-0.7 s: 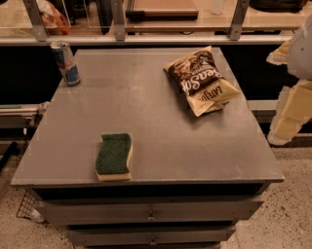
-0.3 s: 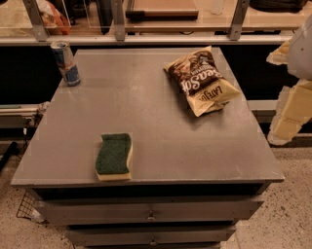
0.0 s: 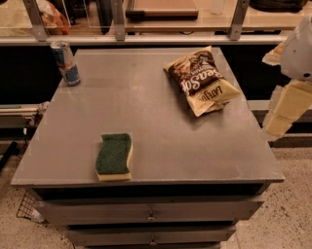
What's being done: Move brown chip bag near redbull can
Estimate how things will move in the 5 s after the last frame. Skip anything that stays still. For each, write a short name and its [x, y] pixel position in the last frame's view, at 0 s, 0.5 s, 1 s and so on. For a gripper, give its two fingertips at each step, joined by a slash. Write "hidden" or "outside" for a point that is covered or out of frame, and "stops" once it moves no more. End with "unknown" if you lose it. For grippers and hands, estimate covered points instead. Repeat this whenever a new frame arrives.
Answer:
brown chip bag: [201, 81] [201, 81] [201, 81] [201, 81] [199, 78] [194, 77] [186, 73] [172, 67] [146, 67] [122, 68] [102, 73]
robot gripper: [266, 138]/[263, 60] [236, 124]/[246, 59] [209, 110]/[229, 58] [186, 99]/[214, 58] [182, 91]/[202, 63] [184, 78]/[195, 65] [179, 64]/[187, 55] [164, 55]/[172, 48] [137, 54]/[145, 48] [112, 55]/[120, 49] [91, 61]/[99, 53]

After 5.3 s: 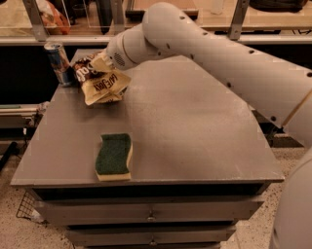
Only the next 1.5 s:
robot gripper: [90, 66]/[98, 58] [91, 77]/[106, 56] [104, 75]/[124, 46] [117, 70]/[137, 38]

